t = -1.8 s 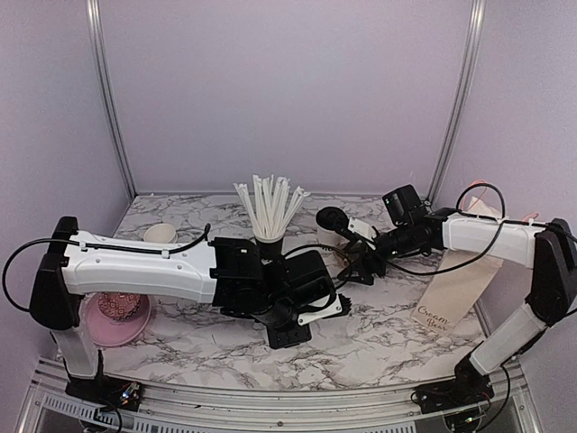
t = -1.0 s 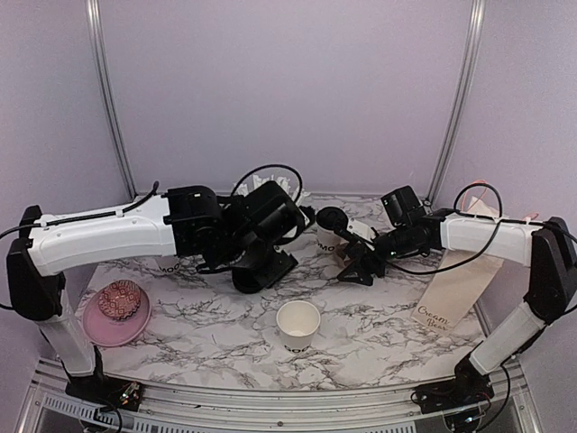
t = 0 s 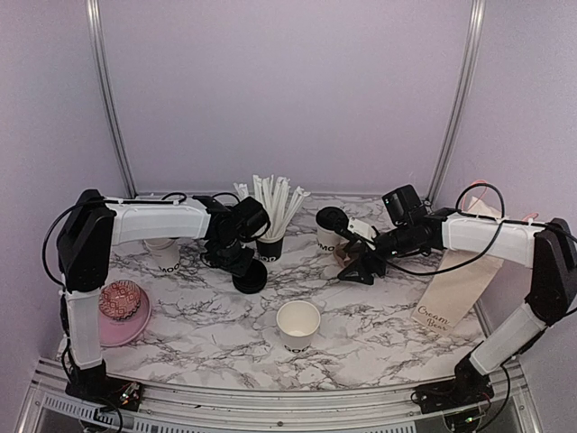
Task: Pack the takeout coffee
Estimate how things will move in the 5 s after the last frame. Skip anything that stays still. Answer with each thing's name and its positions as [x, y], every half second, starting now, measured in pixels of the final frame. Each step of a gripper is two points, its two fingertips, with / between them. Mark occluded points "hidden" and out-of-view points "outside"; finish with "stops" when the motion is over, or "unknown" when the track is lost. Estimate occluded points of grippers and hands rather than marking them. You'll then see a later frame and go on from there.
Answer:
black cup lid: [250, 275] [251, 252] [253, 229] [254, 206] [261, 188] [268, 192] [278, 203] [281, 204] [279, 204] [276, 223] [273, 298]
robot's left gripper: [226, 265]/[239, 270] [231, 267]/[236, 269] [231, 257]/[234, 259] [238, 203]/[242, 204] [247, 178]/[250, 181] [257, 182]/[259, 184] [271, 196]/[274, 199] [270, 191]/[272, 194] [270, 190]/[272, 192] [263, 183]/[276, 197] [245, 209]/[263, 225]
robot's right gripper: [340, 276]/[345, 251] [340, 276]/[345, 251] [340, 276]/[345, 251] [329, 204]/[331, 182] [309, 193]/[297, 197] [296, 193]/[278, 206] [295, 191]/[276, 204] [295, 191]/[276, 204] [294, 192]/[275, 205] [290, 198]/[275, 208] [294, 208]/[286, 213]

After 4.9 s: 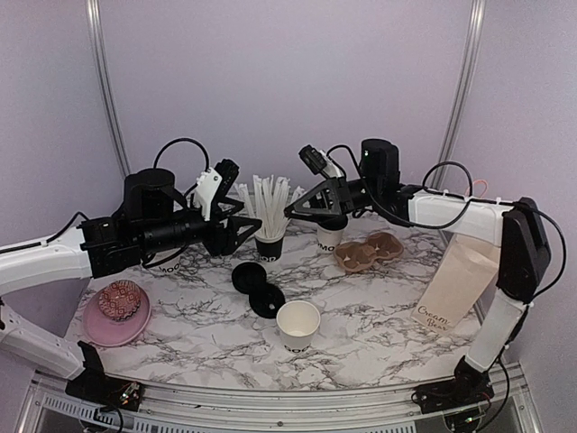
black cup lid: [267, 300] [315, 282] [321, 283] [323, 285] [325, 286] [325, 286] [325, 286] [325, 287] [317, 288] [297, 303] [296, 303]
robot's left gripper: [244, 207]/[261, 225] [239, 223]/[259, 236] [241, 242]/[259, 257] [239, 242]/[261, 258] [241, 243]/[262, 260] [241, 246]/[262, 263] [241, 247]/[262, 264] [241, 247]/[262, 264] [239, 247]/[261, 264] [231, 245]/[256, 262] [238, 253]/[261, 270]
robot's right gripper: [295, 208]/[286, 214] [300, 210]/[301, 208] [327, 249]/[330, 222] [322, 297]/[318, 267] [321, 294]/[317, 264] [324, 296]/[320, 269] [324, 295]/[321, 269] [326, 296]/[324, 274] [325, 275]/[323, 251] [317, 274]/[313, 248] [323, 298]/[321, 275]

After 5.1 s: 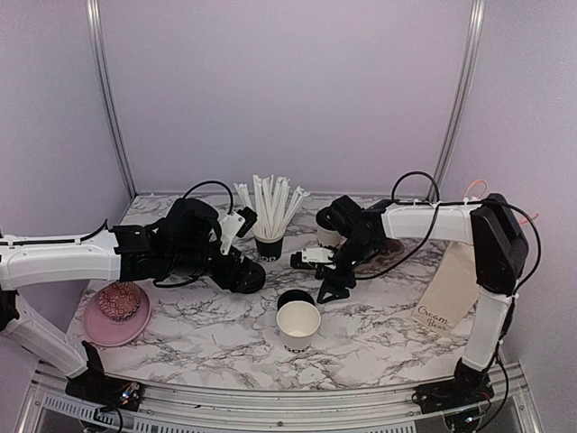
black cup lid: [296, 303] [297, 303] [301, 301] [302, 300] [302, 300] [303, 299] [310, 271] [319, 235] [325, 214] stops
robot's left gripper: [240, 256]/[262, 273] [242, 253]/[264, 269] [240, 252]/[263, 268] [239, 250]/[263, 266] [244, 233]/[269, 250] [240, 231]/[266, 247] [239, 230]/[265, 247] [257, 214]/[281, 237] [281, 203]/[308, 241] [300, 202]/[328, 241] [308, 199]/[334, 234]
robot's right gripper: [320, 301]/[319, 278] [305, 301]/[308, 285] [305, 294]/[308, 287] [310, 277]/[311, 274] [309, 260]/[314, 251] [309, 295]/[315, 283] [312, 292]/[313, 289] [319, 230]/[320, 228] [315, 210]/[313, 209] stops

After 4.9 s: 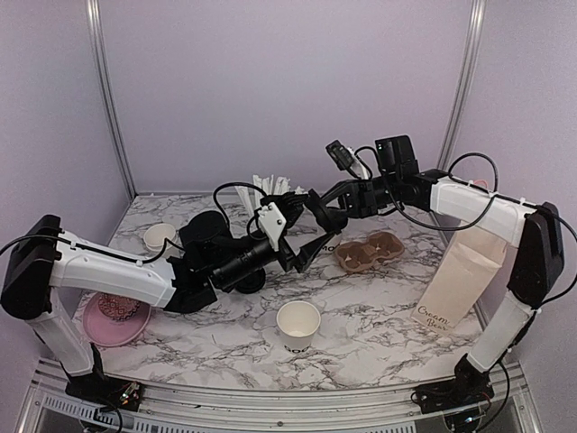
black cup lid: [325, 212] [316, 211] [302, 255] [293, 291] [294, 305] [296, 309] [300, 308] [300, 313] [306, 317] stops
robot's left gripper: [308, 199]/[334, 234] [306, 201]/[330, 232] [289, 244]/[306, 271] [280, 288]/[297, 310] [282, 296]/[300, 317] [283, 303]/[300, 324] [288, 298]/[305, 320] [288, 303]/[305, 325] [291, 297]/[312, 328] [274, 265]/[301, 298] [260, 271]/[290, 288]
robot's right gripper: [316, 210]/[313, 209] [325, 211]/[318, 208] [338, 233]/[340, 221] [339, 252]/[340, 240] [339, 253]/[340, 240] [339, 255]/[340, 242] [339, 256]/[340, 243] [339, 257]/[340, 244] [339, 259]/[340, 246] [342, 257]/[343, 244] [338, 292]/[336, 277]

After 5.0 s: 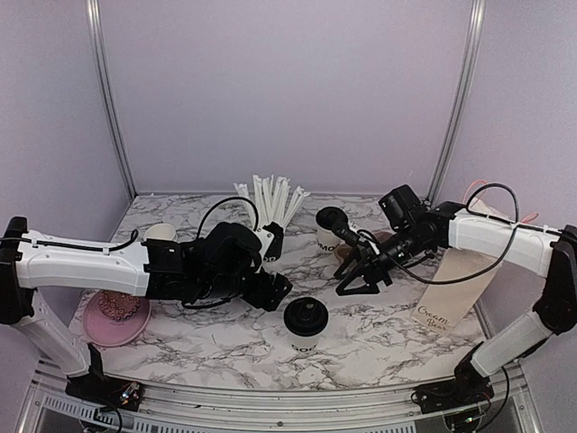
robot's left gripper: [260, 271]/[290, 288] [278, 285]/[301, 294] [286, 301]/[301, 306] [281, 295]/[302, 303] [269, 281]/[286, 283] [276, 317]/[288, 317] [269, 320]/[281, 319] [271, 323]/[282, 323] [274, 324]/[283, 322] [275, 327]/[283, 325] [265, 291]/[283, 292]
robot's right gripper: [338, 292]/[336, 277] [330, 314]/[328, 302] [325, 319]/[325, 310] [326, 320]/[326, 310] [324, 307]/[323, 299] [319, 305]/[319, 299] [319, 305]/[319, 299] [319, 306]/[319, 300] [318, 307]/[319, 302] [314, 304]/[315, 299] [326, 295]/[324, 277]

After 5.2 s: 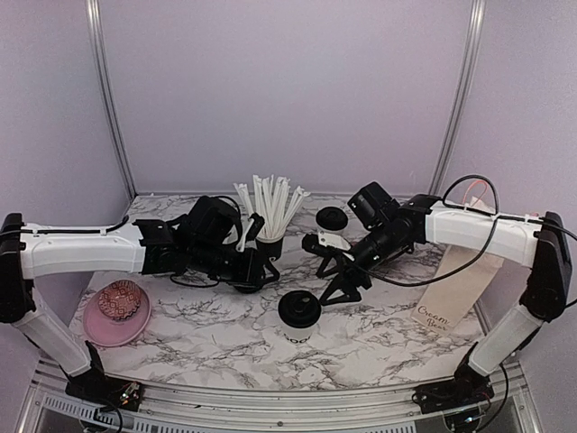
white paper cup: [298, 318] [298, 318] [296, 317] [289, 314] [288, 313] [289, 312] [295, 305] [317, 280] [312, 256] [307, 248] [307, 248]
black cup lid: [299, 309] [299, 309] [296, 307] [289, 305] [287, 304] [289, 301] [295, 294] [317, 268] [313, 244] [309, 238] [307, 236]
robot's left gripper: [264, 278]/[278, 278] [282, 280]/[293, 280] [272, 310]/[279, 309] [262, 312]/[270, 312] [258, 297]/[277, 298] [272, 314]/[286, 317] [255, 311]/[274, 317] [254, 283]/[274, 291] [250, 278]/[270, 286] stops
robot's right gripper: [321, 303]/[318, 277] [309, 316]/[307, 283] [303, 318]/[301, 289] [292, 320]/[290, 291] [294, 314]/[293, 288] [296, 311]/[295, 286] [298, 308]/[298, 283] [323, 274]/[329, 253] [313, 251]/[323, 233] [308, 246]/[321, 229] [309, 237]/[324, 218]

